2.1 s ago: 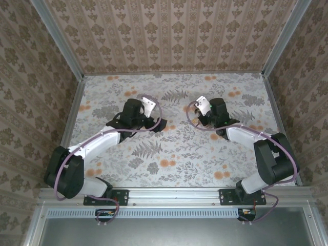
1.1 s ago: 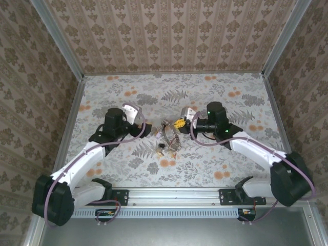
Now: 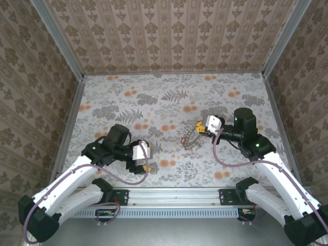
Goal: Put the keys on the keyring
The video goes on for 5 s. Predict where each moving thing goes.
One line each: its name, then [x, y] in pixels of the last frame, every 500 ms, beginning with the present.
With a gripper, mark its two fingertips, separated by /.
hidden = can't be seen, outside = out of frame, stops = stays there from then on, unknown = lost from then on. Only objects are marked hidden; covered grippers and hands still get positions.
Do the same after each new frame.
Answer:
large metal keyring with keys: [192, 137] [190, 145] [190, 142] [191, 140] [192, 138] [194, 137] [195, 138] [193, 142] stops
robot's left gripper: [151, 151]/[151, 168] [152, 162]/[148, 176] [149, 172]/[144, 182] [151, 166]/[149, 174] [151, 166]/[150, 174] [151, 166]/[151, 174] [151, 166]/[152, 168] [147, 164]/[147, 164] [151, 151]/[152, 158] [153, 149]/[159, 155] [151, 157]/[155, 161]

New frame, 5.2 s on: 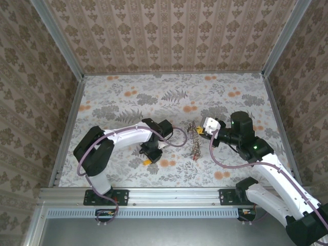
large metal keyring with keys: [194, 141] [194, 140] [194, 140] [192, 142] [186, 148] [180, 154] [177, 156] [174, 158] stops
key with yellow tag: [149, 161] [149, 161] [149, 161] [151, 159] [156, 151] [161, 144] [165, 145] [168, 146] stops
robot's left gripper: [150, 157]/[153, 161] [150, 159]/[152, 162] [150, 160]/[152, 163] [152, 161]/[152, 161] [154, 145]/[154, 146] [162, 144]/[162, 144] [166, 146]/[166, 146] [168, 148]/[168, 148] [168, 149]/[168, 149] stops
robot's right gripper: [197, 129]/[197, 129] [197, 129]/[198, 129] [198, 129]/[198, 129] [198, 129]/[198, 129] [191, 138]/[191, 137] [182, 147]/[182, 147] [175, 150]/[175, 150] [173, 149]/[173, 149] [173, 152]/[173, 152] stops

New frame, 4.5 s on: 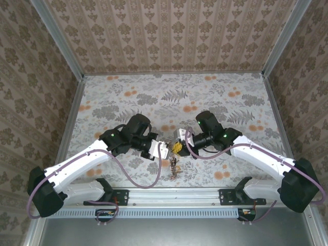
large metal keyring with keys: [173, 159] [173, 160] [173, 160] [172, 159] [172, 156] [167, 151] stops
key with yellow tag: [168, 147] [168, 147] [167, 148] [166, 147] [166, 144] [165, 142] [170, 156] [171, 161] [170, 162] [172, 164] [173, 164]
robot's left gripper: [168, 151]/[168, 151] [168, 151]/[168, 151] [167, 152]/[167, 152] [165, 151]/[165, 151] [167, 145]/[166, 150] [161, 135]/[163, 143] [162, 137]/[163, 145] [163, 137]/[164, 144] [164, 137]/[165, 142] [166, 137]/[167, 141] [167, 137]/[168, 141]
robot's right gripper: [173, 152]/[173, 152] [172, 153]/[172, 153] [172, 153]/[172, 152] [171, 148]/[171, 148] [170, 145]/[170, 144] [170, 142]/[170, 142] stops

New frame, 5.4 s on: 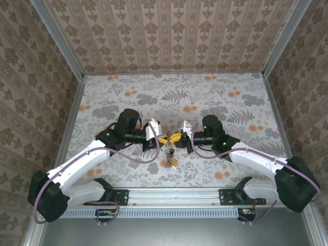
robot's left gripper: [167, 138]/[167, 142] [166, 139]/[167, 141] [164, 141]/[164, 141] [165, 142]/[165, 143] [166, 145]/[166, 145] [165, 140]/[165, 147] [166, 141]/[166, 146] [164, 142]/[164, 142] [163, 143]/[163, 143] [165, 142]/[165, 142] [165, 141]/[165, 144]
robot's right gripper: [169, 140]/[169, 140] [169, 140]/[169, 140] [172, 145]/[172, 139] [171, 147]/[171, 141] [169, 144]/[169, 144] [168, 144]/[168, 144] [168, 141]/[168, 141] [168, 142]/[168, 141] [169, 146]/[169, 140] [168, 146]/[168, 142] [167, 143]/[167, 143]

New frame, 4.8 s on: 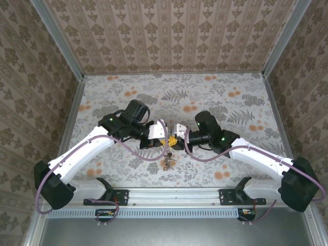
large metal keyring with keys: [167, 152] [166, 151] [164, 149] [164, 151] [164, 150] [163, 149] [163, 148] [162, 147] [159, 146] [164, 148] [162, 147]
key with yellow tag: [170, 164] [169, 163] [166, 162] [169, 163] [168, 163] [167, 161] [166, 161] [164, 160] [162, 159] [168, 162] [165, 162]
robot's left gripper: [165, 143]/[165, 143] [164, 139]/[163, 143] [164, 138]/[164, 138] [162, 143]/[162, 143] [163, 141]/[163, 141] [162, 136]/[162, 140] [162, 133]/[162, 138] [162, 136]/[162, 136] stops
robot's right gripper: [167, 144]/[167, 143] [166, 142]/[166, 142] [166, 140]/[166, 138] [168, 143]/[168, 137] [166, 142]/[166, 138] [165, 138]/[165, 138] [163, 135]/[163, 134] [164, 136]/[164, 135] [167, 143]/[167, 137] [166, 139]/[167, 133] [163, 139]/[163, 137]

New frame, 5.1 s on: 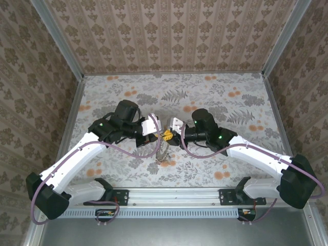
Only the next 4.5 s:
robot's left gripper: [160, 136]/[160, 136] [156, 130]/[157, 139] [155, 133]/[156, 144] [159, 138]/[159, 141] [159, 139]/[159, 139] [159, 141]/[159, 142] [159, 141]/[159, 141] [159, 141]/[159, 141] [158, 138]/[158, 138] [159, 136]/[159, 137]

